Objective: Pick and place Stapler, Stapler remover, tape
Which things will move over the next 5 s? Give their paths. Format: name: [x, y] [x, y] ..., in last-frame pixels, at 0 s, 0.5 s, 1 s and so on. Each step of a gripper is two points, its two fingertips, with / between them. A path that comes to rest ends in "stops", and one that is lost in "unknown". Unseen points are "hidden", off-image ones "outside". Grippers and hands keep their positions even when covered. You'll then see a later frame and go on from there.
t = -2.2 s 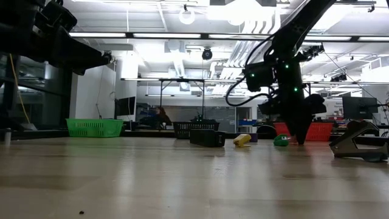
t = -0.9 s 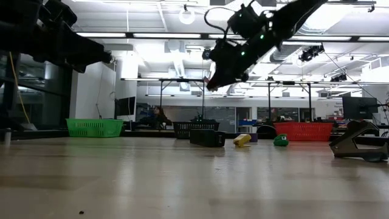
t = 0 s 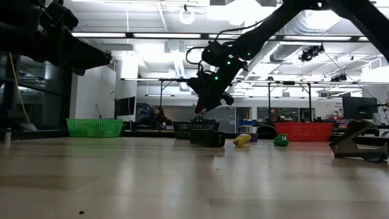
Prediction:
purple tape roll: [249, 137] [249, 137] [249, 137] [249, 137] [249, 137] [248, 137] [247, 137] [248, 137] [240, 125] [206, 82] [167, 39]
robot's left gripper: [110, 61]/[104, 55] [109, 63]/[104, 57] [109, 65]/[103, 60] [108, 65]/[102, 59] [108, 65]/[102, 59] [108, 65]/[102, 59] [108, 65]/[102, 59] [108, 65]/[102, 59] [108, 65]/[102, 59] [108, 64]/[102, 58] [107, 48]/[98, 39]
robot's right gripper: [196, 111]/[199, 112] [198, 117]/[204, 118] [206, 115]/[214, 116] [237, 128]/[245, 126] [239, 135]/[247, 134] [236, 128]/[244, 128] [235, 137]/[244, 137] [241, 141]/[244, 141] [236, 137]/[237, 137] [200, 85]/[201, 85] [160, 9]/[160, 11]

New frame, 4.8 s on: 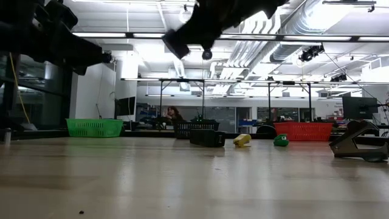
purple tape roll: [176, 44] [154, 32] [133, 19] [123, 19] [124, 21] [124, 26] [124, 30] [124, 39] [127, 71] [111, 85] [97, 97]
robot's left gripper: [109, 59]/[102, 52] [105, 32]/[94, 21] [103, 25]/[91, 14] [109, 30]/[100, 21] [120, 32]/[112, 23] [131, 34]/[123, 25] [138, 37]/[136, 35] [138, 43]/[137, 41] [130, 76]/[131, 75] [108, 85]/[110, 86] [91, 97]/[93, 97]
robot's right gripper: [170, 39]/[170, 40] outside outside/[122, 1] [117, 3]/[118, 5] [117, 4]/[118, 6] [117, 11]/[118, 13] [116, 15]/[117, 17] [117, 15]/[122, 24] [171, 69]/[178, 70] [187, 81]/[193, 79] [187, 85]/[193, 83]

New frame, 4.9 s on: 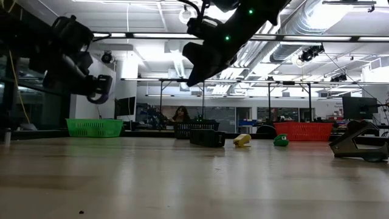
purple tape roll: [98, 94] [94, 108] [92, 117] [93, 121] [91, 125] stops
robot's left gripper: [93, 93]/[95, 94] [87, 108]/[89, 109] [84, 112]/[92, 115] [85, 107]/[97, 110] [80, 106]/[93, 110] [103, 95]/[113, 94] [120, 76]/[122, 69] [119, 68]/[117, 59] [117, 61]/[115, 52] stops
robot's right gripper: [187, 84]/[192, 82] [185, 85]/[190, 84] [184, 85]/[190, 84] [188, 90]/[194, 89] [188, 90]/[194, 89] [200, 94]/[207, 93] [201, 95]/[210, 97] [201, 98]/[216, 101] [194, 107]/[212, 111] [193, 122]/[213, 125] [193, 129]/[214, 132]

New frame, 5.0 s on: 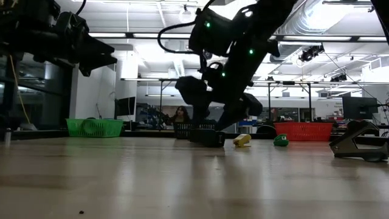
black stapler: [207, 138] [201, 138] [202, 138] [221, 122] [239, 106] [296, 96] [308, 98] [296, 99] [296, 107] [299, 115] [306, 120]
robot's right gripper: [193, 129]/[214, 132] [194, 141]/[215, 143] [194, 148]/[214, 148] [195, 148]/[207, 148] [239, 113]/[250, 112] [300, 99]/[308, 94] [315, 99]/[318, 94] [304, 99]/[302, 94] [309, 109]/[305, 105] [304, 112]/[300, 108] [304, 112]/[300, 105]

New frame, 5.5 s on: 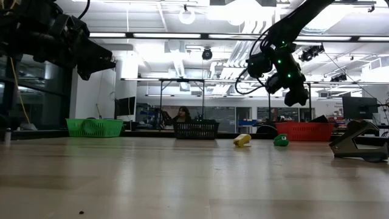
small green stapler: [281, 141] [281, 141] [281, 141] [281, 141] [282, 140] [285, 140] [288, 139] [292, 132] [296, 123] [300, 118] [299, 122]
robot's right gripper: [305, 105]/[303, 96] [295, 113]/[302, 108] [275, 105]/[287, 105] [265, 127]/[280, 129] [268, 137]/[284, 139] [273, 146]/[286, 147] [280, 147]/[284, 147] [289, 128]/[293, 128] [294, 119]/[298, 119] [290, 117]/[294, 116] [293, 125]/[297, 124]

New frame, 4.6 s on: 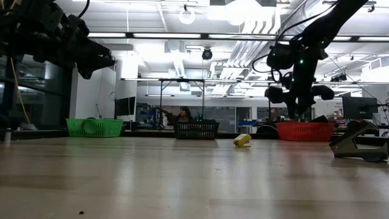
black stapler: [312, 126] [312, 126] [312, 126] [312, 126] [309, 126] [302, 127] stops
red plastic basket: [305, 131] [305, 131] [305, 131] [305, 131] [301, 131] [293, 131] stops
robot's right gripper: [291, 119]/[295, 118] [293, 125]/[297, 124] [291, 125]/[299, 124] [290, 124]/[302, 123] [287, 122]/[300, 121] [271, 118]/[282, 118] [254, 95]/[257, 98] [246, 118]/[238, 114] [242, 137]/[233, 132] [243, 140]/[235, 137] [244, 144]/[237, 141]

